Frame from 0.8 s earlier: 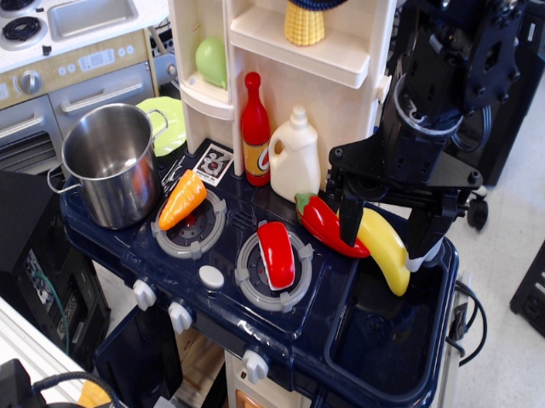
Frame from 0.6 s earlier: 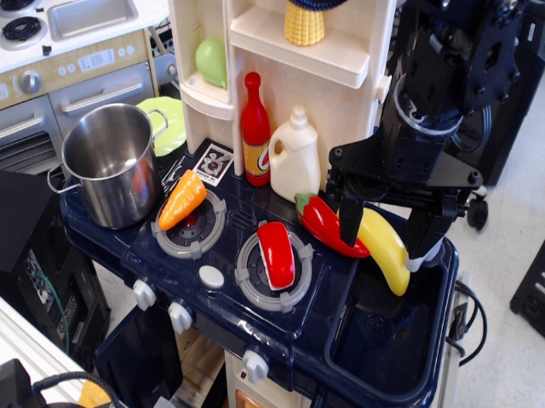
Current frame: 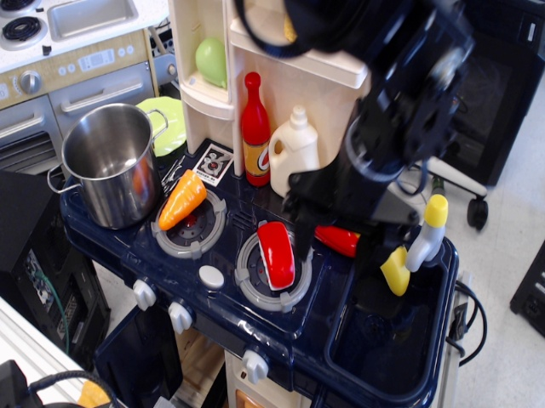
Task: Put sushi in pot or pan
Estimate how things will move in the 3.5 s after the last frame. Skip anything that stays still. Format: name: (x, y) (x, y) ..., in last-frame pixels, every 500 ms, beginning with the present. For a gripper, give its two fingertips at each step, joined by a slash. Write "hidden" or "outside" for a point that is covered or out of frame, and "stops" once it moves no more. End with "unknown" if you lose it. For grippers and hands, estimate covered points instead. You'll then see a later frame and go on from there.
red and white sushi: (276, 255) (275, 256) (272, 258) (251, 239) (187, 187) (118, 128) (97, 112) (100, 163)
black robot gripper: (301, 259)/(362, 275) (265, 271)/(324, 282) (256, 267)/(300, 274) (232, 241)/(272, 248) (168, 184)/(209, 195) (98, 125)/(136, 141) (74, 106)/(102, 124) (63, 104)/(103, 127)

